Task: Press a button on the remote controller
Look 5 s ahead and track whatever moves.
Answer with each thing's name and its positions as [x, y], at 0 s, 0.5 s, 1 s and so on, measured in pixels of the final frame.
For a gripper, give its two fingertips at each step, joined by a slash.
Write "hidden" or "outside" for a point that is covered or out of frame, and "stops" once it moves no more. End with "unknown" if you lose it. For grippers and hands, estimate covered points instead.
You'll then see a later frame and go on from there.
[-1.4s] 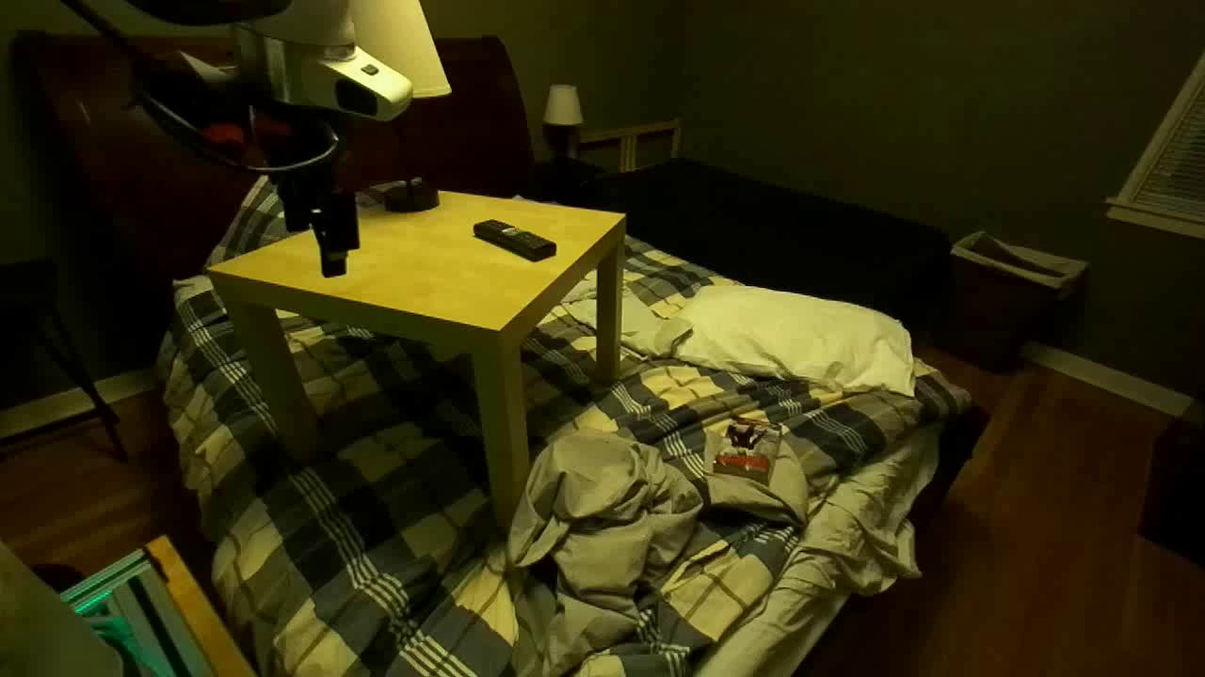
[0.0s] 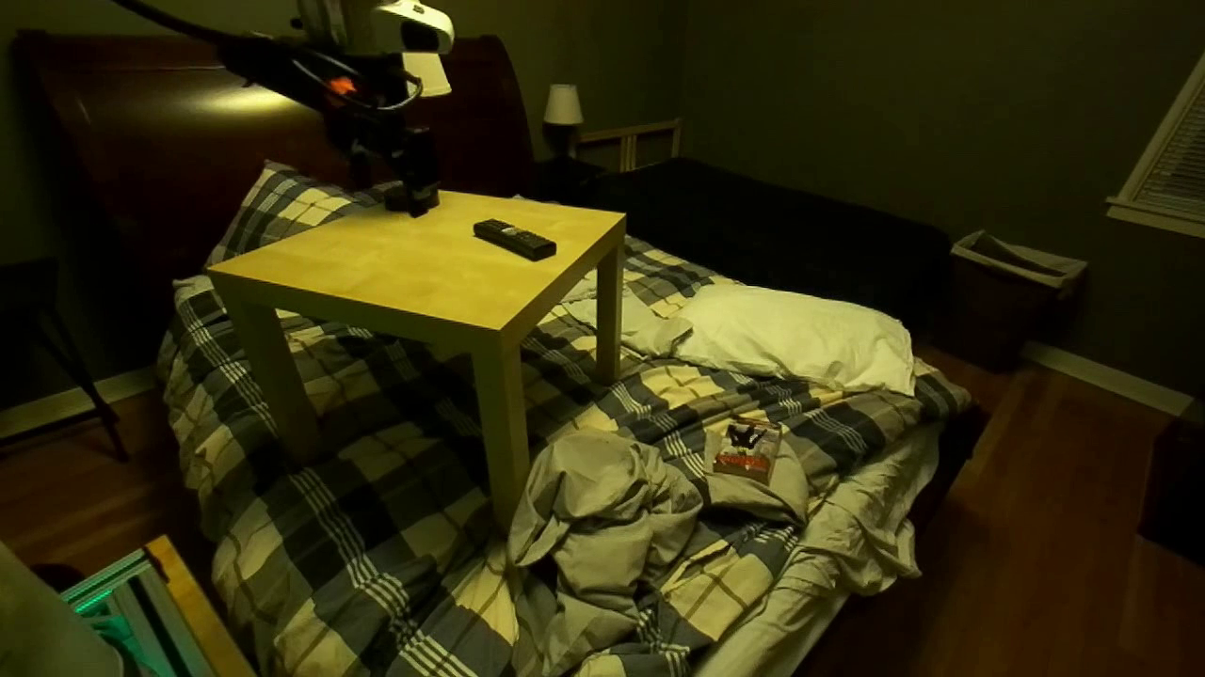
gripper: [418, 216]/[367, 191] [498, 184]/[446, 177] [521, 182]/[483, 178] [525, 189]/[516, 187] [528, 207]/[528, 207] [534, 227]/[534, 227] stops

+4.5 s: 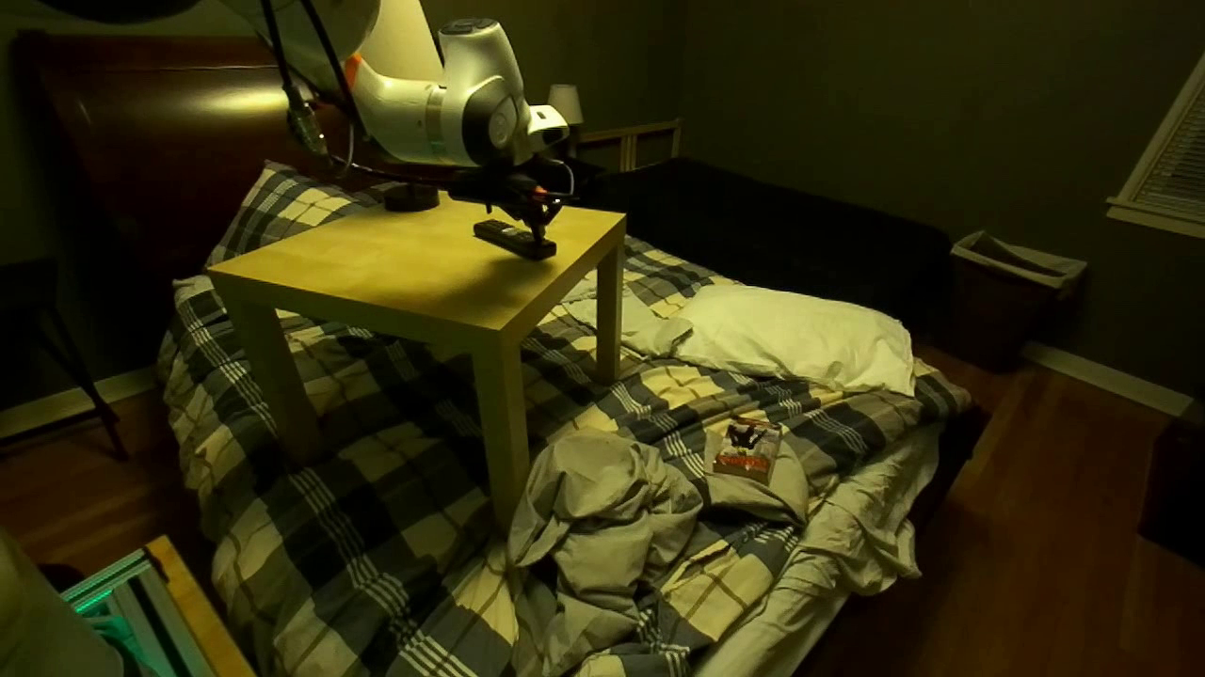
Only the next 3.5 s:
gripper: [541, 235]/[541, 235] [540, 234]/[540, 234] [541, 235]/[540, 235] [541, 235]/[540, 235] [540, 237]/[539, 237] [540, 237]/[540, 237] [536, 219]/[535, 219] [522, 185]/[509, 182]

